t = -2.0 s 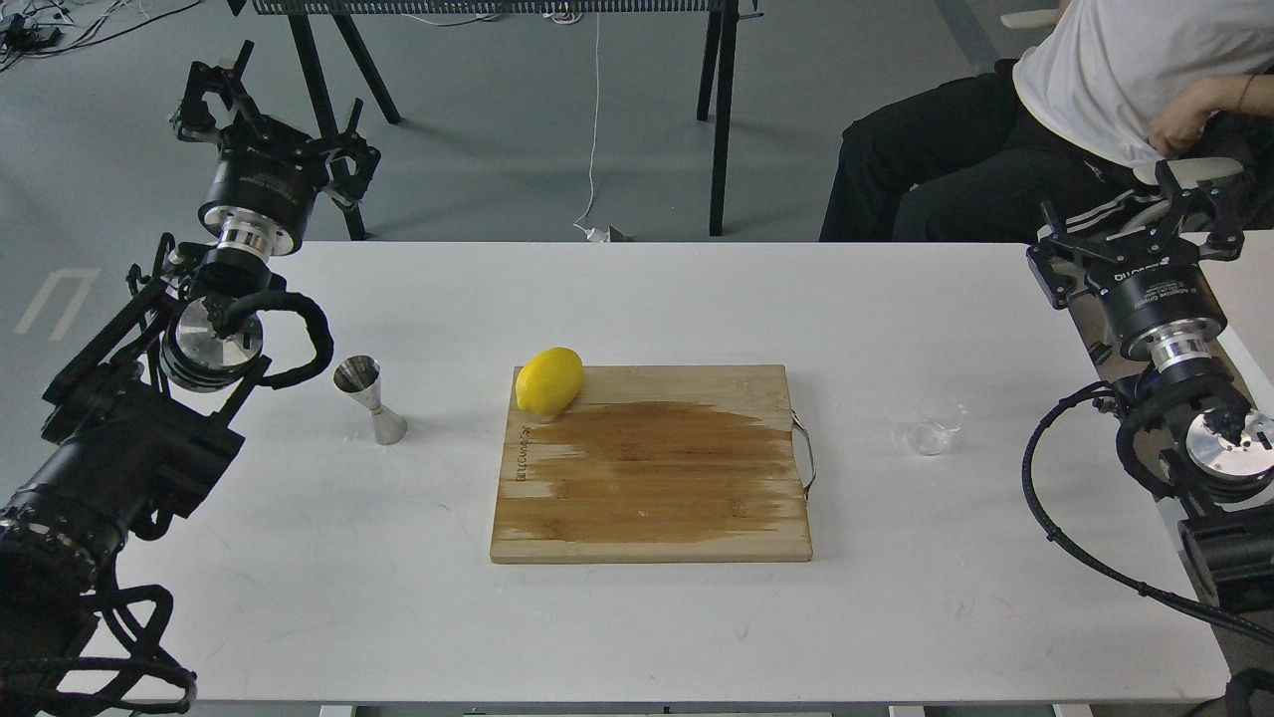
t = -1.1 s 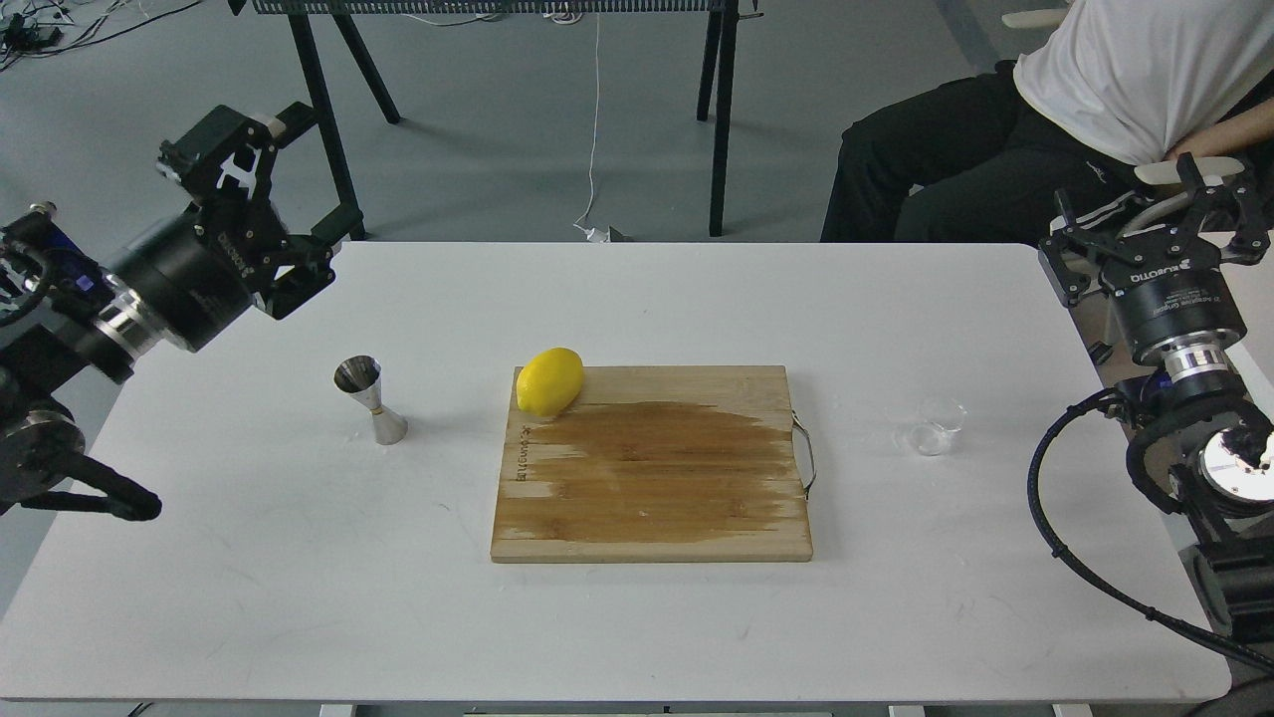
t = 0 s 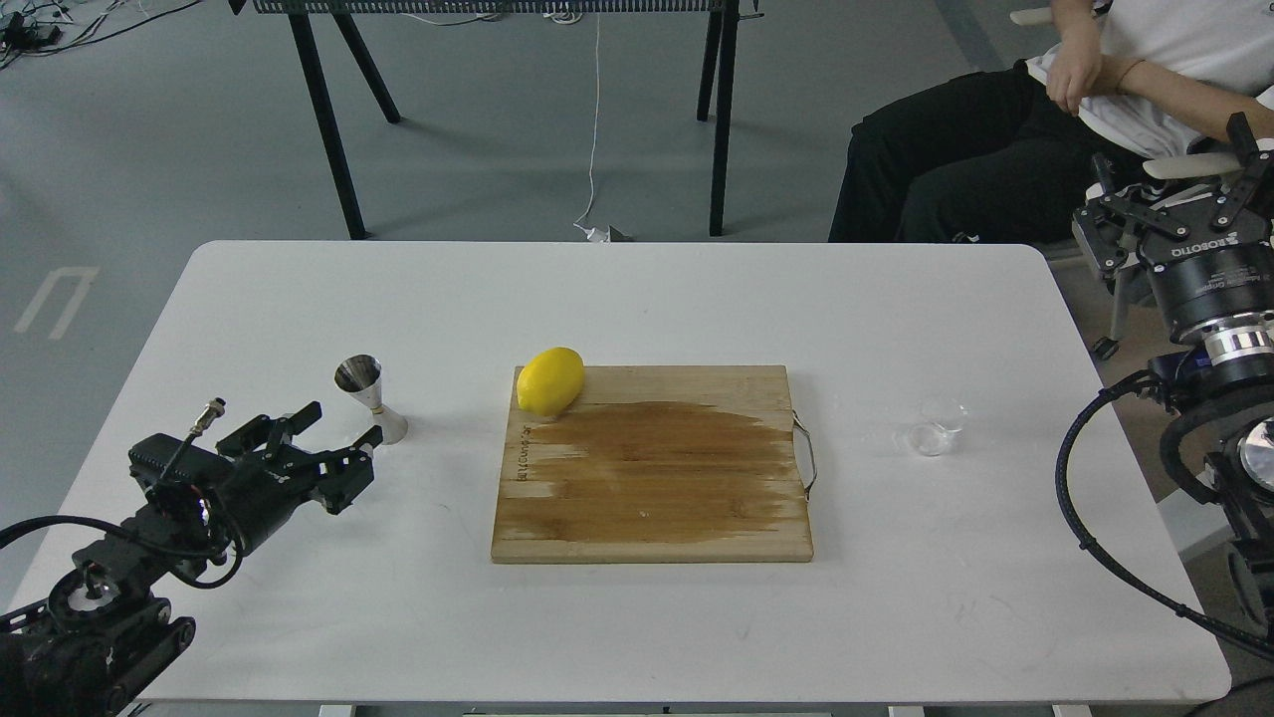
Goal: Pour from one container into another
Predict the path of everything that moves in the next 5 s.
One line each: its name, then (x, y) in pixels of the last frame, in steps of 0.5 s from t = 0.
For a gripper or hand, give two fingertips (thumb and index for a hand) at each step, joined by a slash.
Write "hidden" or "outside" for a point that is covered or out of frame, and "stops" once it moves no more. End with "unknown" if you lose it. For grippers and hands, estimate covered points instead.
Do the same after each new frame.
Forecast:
steel jigger: (372, 400) (372, 400) (381, 351) (429, 284) (637, 333) (676, 379) (671, 390) (676, 392) (683, 402) (683, 411) (683, 416)
human hand on the left: (1079, 96)/(1071, 114) (1153, 125)/(1155, 145) stops
human hand on the right: (1071, 72)/(1057, 88) (1048, 88)/(1039, 103) (1040, 94)/(1032, 108) stops
robot's left gripper: (379, 432)/(324, 409) (405, 397)/(379, 386) (394, 393)/(385, 390) (451, 247)/(444, 242) (667, 339)/(660, 332) (694, 385)/(686, 377) (690, 394)/(670, 376) (696, 397)/(673, 376) (707, 408)/(680, 382) (711, 415)/(671, 376) (703, 442)/(659, 399)
robot's right gripper: (1236, 117)/(1108, 152) (1233, 122)/(1106, 157) (1231, 124)/(1105, 159) (1238, 130)/(1112, 164) (1261, 135)/(1132, 171) (1269, 141)/(1140, 176) (1267, 148)/(1139, 181) outside/(1151, 183) stops

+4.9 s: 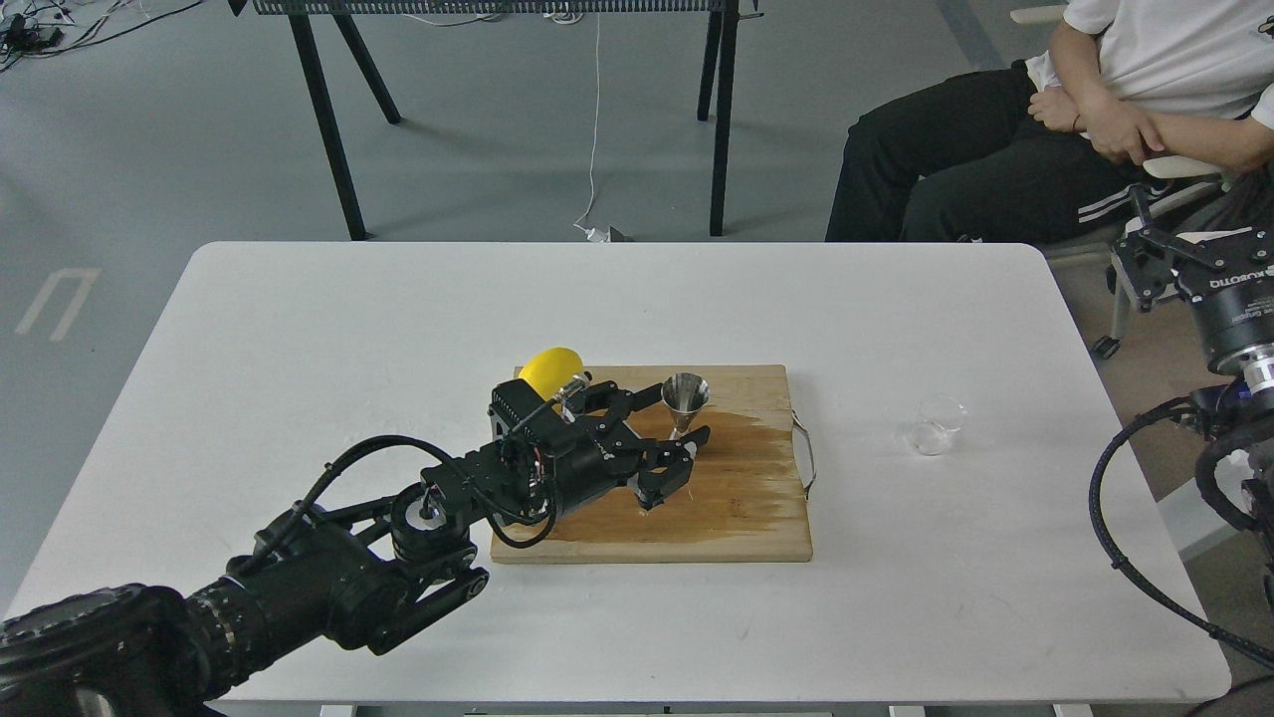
small clear glass cup: (936, 426) (936, 426) (936, 426) (936, 426) (936, 426) (936, 426) (936, 426) (936, 426) (923, 414) (893, 374) (807, 336)
robot's left gripper: (708, 438)/(665, 394) (624, 453)/(581, 408) (516, 284)/(471, 287) (282, 92)/(357, 162) (242, 96)/(331, 157) (238, 94)/(328, 155) (239, 92)/(329, 153) (237, 89)/(327, 150) (235, 88)/(325, 149) stops
robot's right gripper: outside/(1149, 188) outside/(1155, 201) outside/(1195, 254) (1206, 363)/(1099, 382) (1076, 412)/(991, 425) (1001, 442)/(924, 454) (986, 426)/(911, 435) (942, 419)/(903, 424) (934, 414)/(905, 418) (899, 364)/(877, 370) (813, 311)/(793, 329)

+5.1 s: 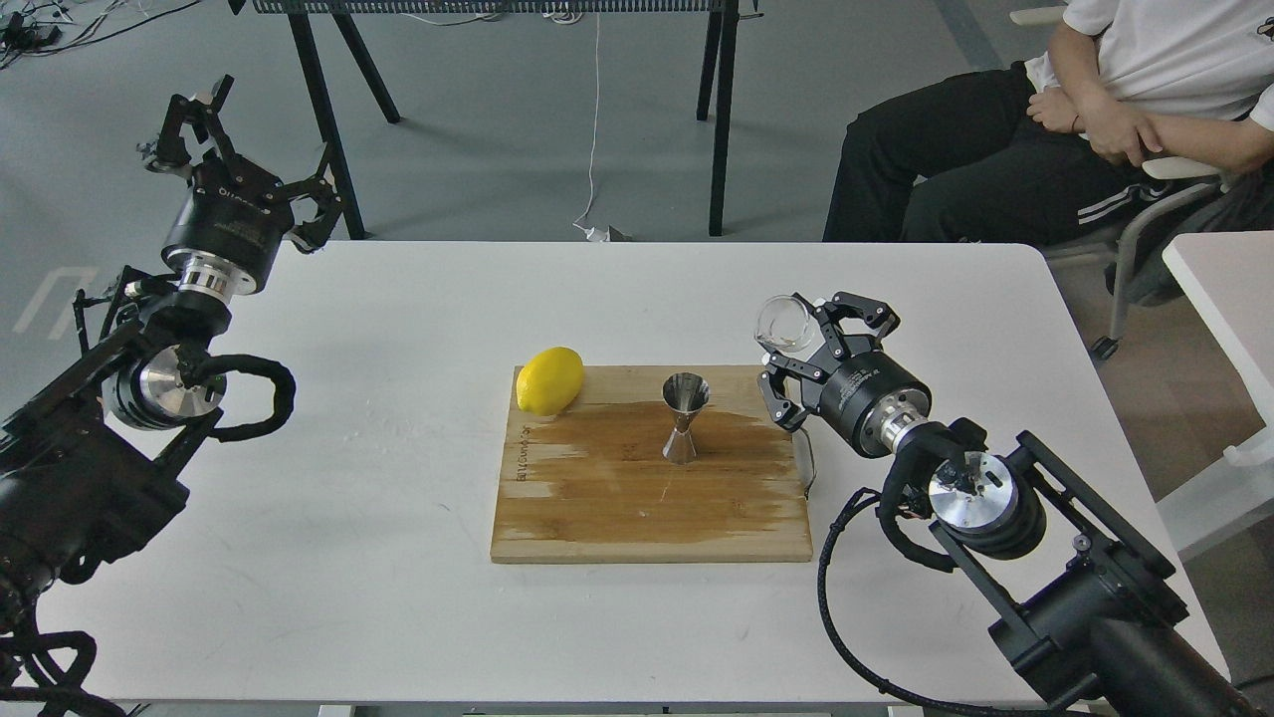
small clear glass cup: (786, 327) (714, 333) (693, 351) (694, 352) (690, 351) (697, 347) (681, 345) (691, 335) (709, 338) (752, 312) (832, 311)
human hand on the left: (1151, 131)/(1157, 153) (1151, 131)/(1157, 153) (1151, 131)/(1157, 153) (1151, 131)/(1157, 153) (1151, 131)/(1157, 153) (1151, 131)/(1157, 153) (1151, 131)/(1157, 153) (1151, 131)/(1157, 153) (1097, 172)/(1081, 172) stops
human hand on the right: (1037, 96)/(1029, 110) (1037, 96)/(1029, 110) (1037, 96)/(1029, 110) (1037, 96)/(1029, 110) (1037, 96)/(1029, 110) (1037, 96)/(1029, 110) (1037, 96)/(1029, 110) (1037, 96)/(1029, 110) (1208, 8)/(1202, 0) outside outside
robot's left gripper: (229, 84)/(320, 146) (230, 77)/(321, 140) (227, 76)/(318, 139) (227, 76)/(318, 139) (227, 76)/(318, 139) (218, 74)/(310, 138) stops
robot's right gripper: (788, 303)/(769, 323) (715, 301)/(704, 325) (694, 312)/(689, 336) (695, 314)/(692, 337) (690, 310)/(690, 332) (692, 310)/(697, 330) (675, 310)/(682, 328) (676, 309)/(687, 324) (682, 326)/(695, 337) (709, 291)/(719, 307) (841, 275)/(828, 301)

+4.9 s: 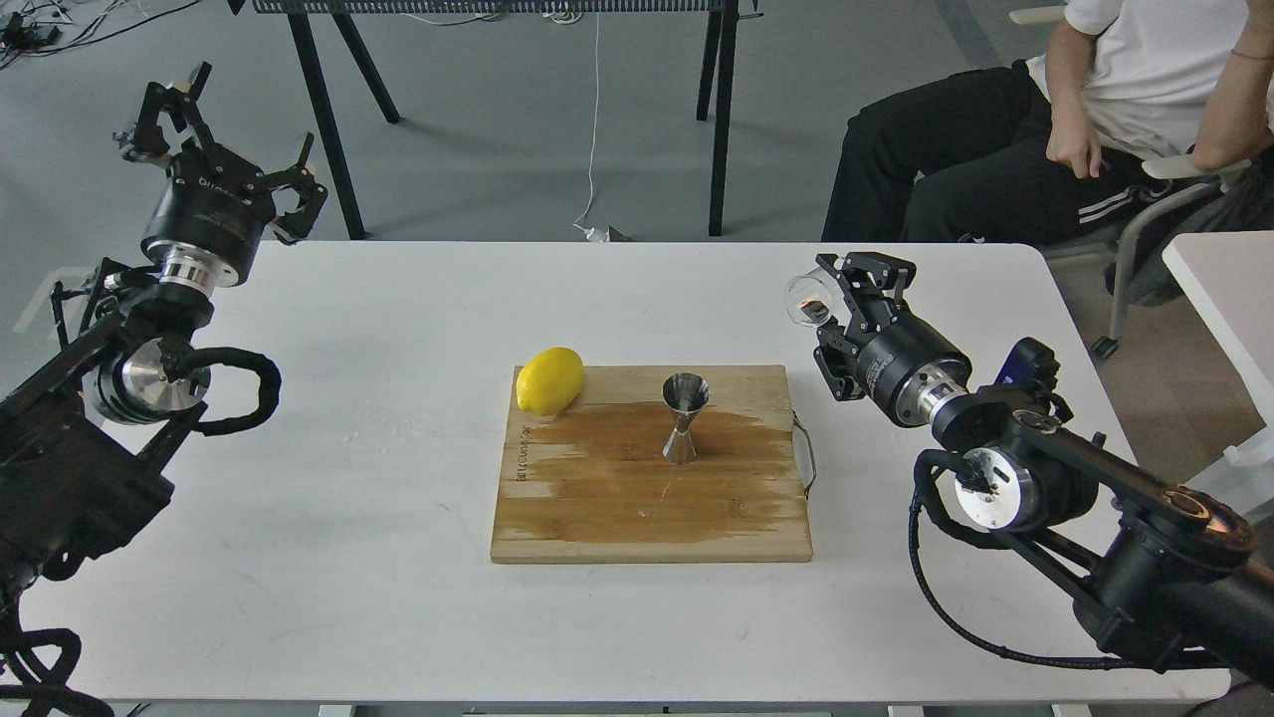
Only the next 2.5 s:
small clear glass cup: (814, 299) (924, 376) (940, 414) (934, 428) stops
robot's left gripper: (208, 73)/(301, 137) (225, 95)/(316, 155) (232, 94)/(322, 155) (230, 87)/(321, 149) stops
robot's right gripper: (820, 265)/(811, 291) (958, 351)/(935, 367) (927, 407)/(904, 419) (937, 412)/(904, 428) (961, 407)/(896, 439) (957, 350)/(888, 389)

